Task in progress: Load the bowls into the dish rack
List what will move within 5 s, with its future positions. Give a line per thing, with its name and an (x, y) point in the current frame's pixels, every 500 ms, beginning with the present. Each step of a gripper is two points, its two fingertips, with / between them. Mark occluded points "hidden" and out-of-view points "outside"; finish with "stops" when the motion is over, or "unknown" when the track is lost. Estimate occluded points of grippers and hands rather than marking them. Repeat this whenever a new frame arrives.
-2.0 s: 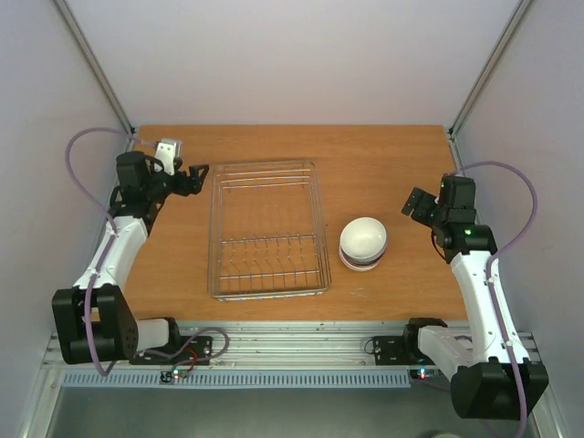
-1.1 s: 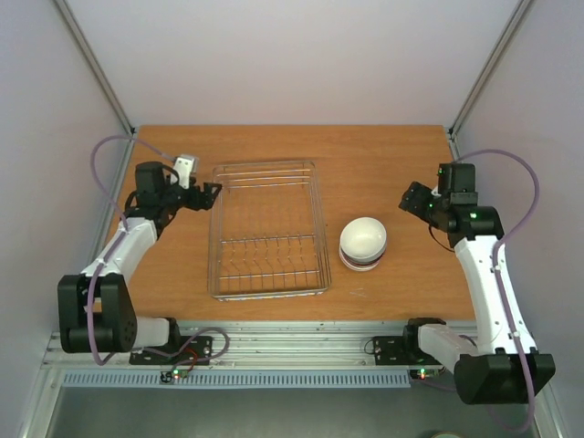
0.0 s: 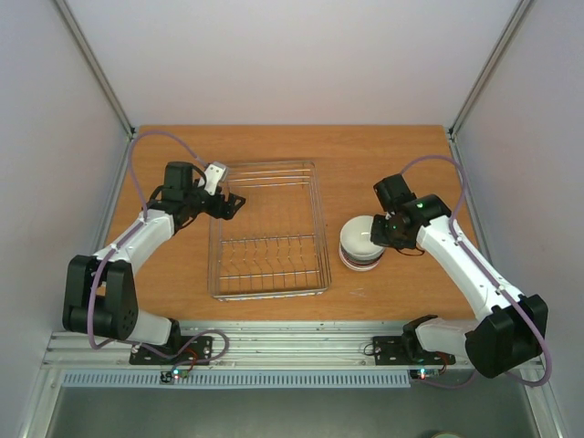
white bowl: (362, 236) (357, 229) (338, 217) (306, 211) (305, 213) (303, 219) (296, 221) (290, 223) (292, 217) (295, 216) (299, 230)
robot's left gripper: (224, 190)/(246, 202) (225, 191)/(246, 202) (257, 172)/(275, 187) (275, 185)/(291, 202) (276, 193)/(291, 209) (276, 195)/(291, 213) (264, 183)/(276, 200) (267, 190)/(277, 204) (275, 199)/(285, 216) (278, 203)/(286, 221) (281, 208)/(277, 224)
robot's right gripper: (375, 233)/(379, 232) (379, 236)/(381, 235) (354, 211)/(356, 210) (321, 201)/(322, 200) (319, 202)/(321, 201) (316, 201)/(317, 200) (309, 208)/(310, 207) (303, 209)/(305, 208) (305, 203)/(307, 202) (308, 202)/(309, 201) (313, 214)/(314, 213)

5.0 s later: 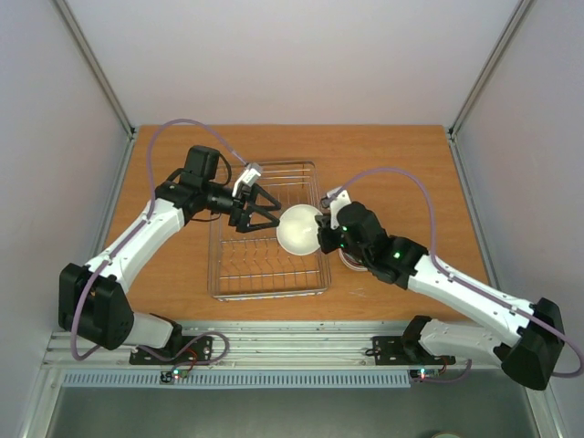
white bowl: (299, 230) (301, 234) (301, 237) (299, 237) (300, 235) (300, 235) (300, 232) (262, 199) (226, 196) stops
robot's left gripper: (281, 207)/(277, 224) (282, 215)/(278, 231) (288, 225)/(280, 241) (289, 234)/(282, 248) (290, 233)/(288, 246) (289, 235)/(290, 243) (290, 234)/(293, 247) (256, 203)/(273, 219) (209, 206)/(233, 218) (214, 208)/(237, 220) (217, 218)/(240, 231)
robot's right gripper: (311, 214)/(313, 212) (313, 217)/(314, 216) (308, 219)/(309, 218) (306, 220)/(307, 219) (308, 219)/(309, 218) (307, 218)/(308, 217) (292, 225)/(314, 198) (308, 208)/(339, 183) (311, 214)/(342, 191) (313, 218)/(343, 196) (308, 222)/(337, 200)

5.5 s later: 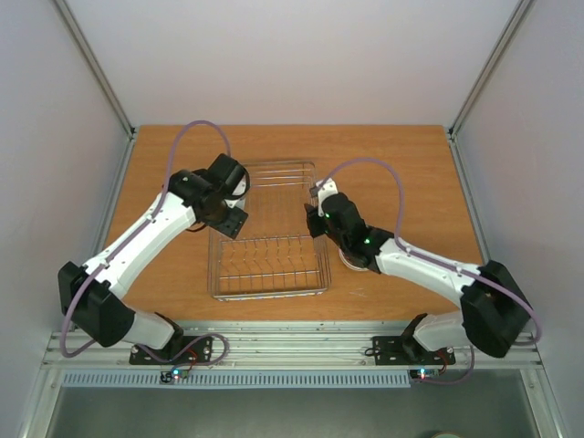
white bowl: (228, 198) (223, 201) (220, 204) (214, 204) (211, 202) (210, 200) (208, 198) (209, 197) (211, 195) (213, 191) (218, 190)
wire dish rack: (268, 230) (268, 230) (268, 230) (268, 230) (268, 230) (268, 230) (268, 230) (267, 222) (267, 213) (267, 205) (267, 201)
robot's left gripper: (216, 216)/(239, 229) (208, 211)/(231, 226) (208, 221)/(230, 235) (204, 223)/(227, 237) (201, 223)/(225, 235) (200, 219)/(223, 231) (199, 220)/(223, 231) (201, 219)/(225, 229) (204, 221)/(228, 230) (205, 215)/(229, 224) (206, 208)/(231, 217)
robot's right gripper: (300, 204)/(311, 195) (299, 195)/(299, 195) (272, 186)/(272, 186) (268, 187)/(268, 187) (244, 232)/(244, 232) (260, 316)/(260, 316) (261, 316)/(261, 316) (262, 299)/(262, 299) (253, 284)/(253, 284) (242, 273)/(242, 273) (245, 278)/(246, 273)

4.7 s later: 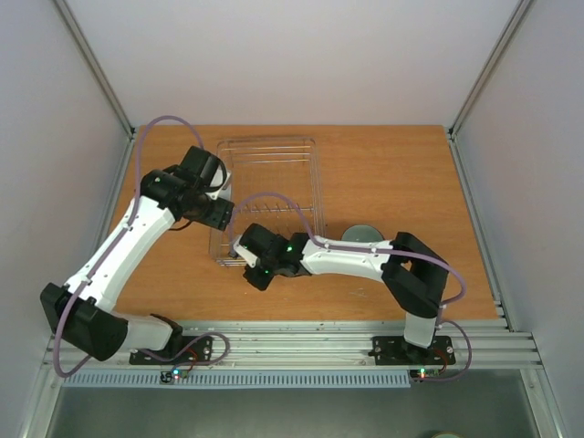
white bowl: (214, 190) (222, 191) (232, 194) (230, 204) (229, 211) (233, 214) (242, 220) (252, 227) stops
wire dish rack: (267, 201) (267, 201) (267, 201) (267, 201) (267, 201) (268, 203) (272, 205) (278, 209) stops
robot's left gripper: (205, 210)/(230, 220) (208, 208)/(232, 218) (222, 206)/(245, 218) (219, 206)/(241, 219) (218, 212)/(240, 225) (220, 213)/(242, 226) (228, 216)/(249, 231) (241, 221)/(259, 238) (246, 224)/(271, 248) (254, 209)/(280, 232) (260, 201)/(286, 219)
robot's right gripper: (239, 273)/(239, 273) (255, 279)/(256, 270) (264, 278)/(266, 269) (266, 279)/(268, 271) (265, 281)/(267, 272) (267, 278)/(270, 270) (270, 278)/(272, 270) (274, 276)/(277, 268) (281, 265)/(285, 256) (322, 234)/(328, 229) (394, 242)/(399, 242)

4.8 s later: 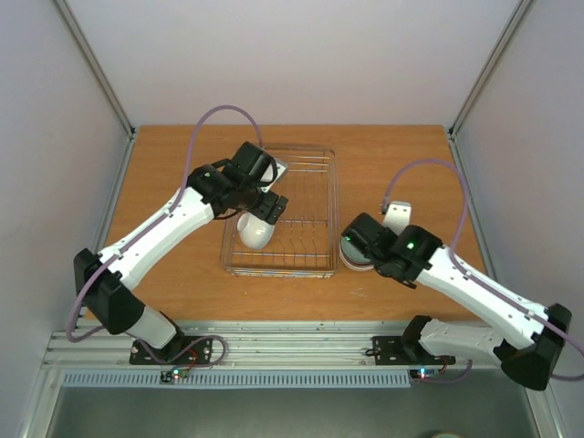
robot's left gripper: (258, 194)/(285, 212) (264, 203)/(290, 220) (265, 206)/(290, 223) (264, 207)/(289, 223) (263, 208)/(289, 224) (263, 208)/(288, 223) (264, 209)/(289, 224) (265, 210)/(290, 224) (271, 211)/(295, 226) (314, 208)/(334, 230) (342, 223)/(356, 250)
robot's right gripper: (378, 234)/(386, 233) (378, 243)/(381, 242) (370, 243)/(373, 243) (373, 245)/(375, 244) (373, 246)/(376, 245) (370, 246)/(376, 245) (363, 243)/(369, 241) (339, 248)/(344, 245) (336, 247)/(342, 243) (360, 239)/(368, 236) (362, 242)/(369, 239)

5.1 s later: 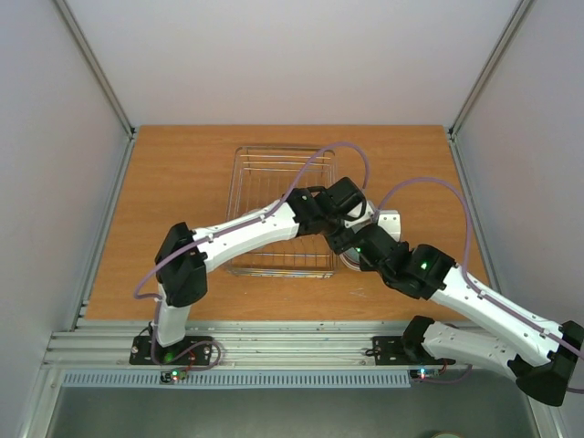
pale green bowl: (362, 245) (362, 245) (362, 245) (362, 245) (362, 245) (362, 245) (362, 245) (362, 246) (359, 246) (349, 242) (342, 238)
robot's left gripper: (343, 222)/(355, 246) (345, 228)/(354, 247) (346, 233)/(351, 245) (346, 235)/(350, 244) (346, 233)/(352, 245) (344, 229)/(353, 248) (346, 230)/(354, 247) (354, 233)/(354, 234) (351, 230)/(351, 230) (336, 221)/(336, 221) (334, 223)/(334, 223)
robot's right gripper: (363, 242)/(371, 239) (367, 243)/(375, 241) (368, 244)/(376, 241) (367, 244)/(375, 242) (365, 244)/(373, 241) (363, 244)/(370, 241) (362, 245)/(370, 242) (363, 245)/(370, 242) (365, 247)/(379, 242) (369, 246)/(385, 241) (364, 241)/(380, 237)

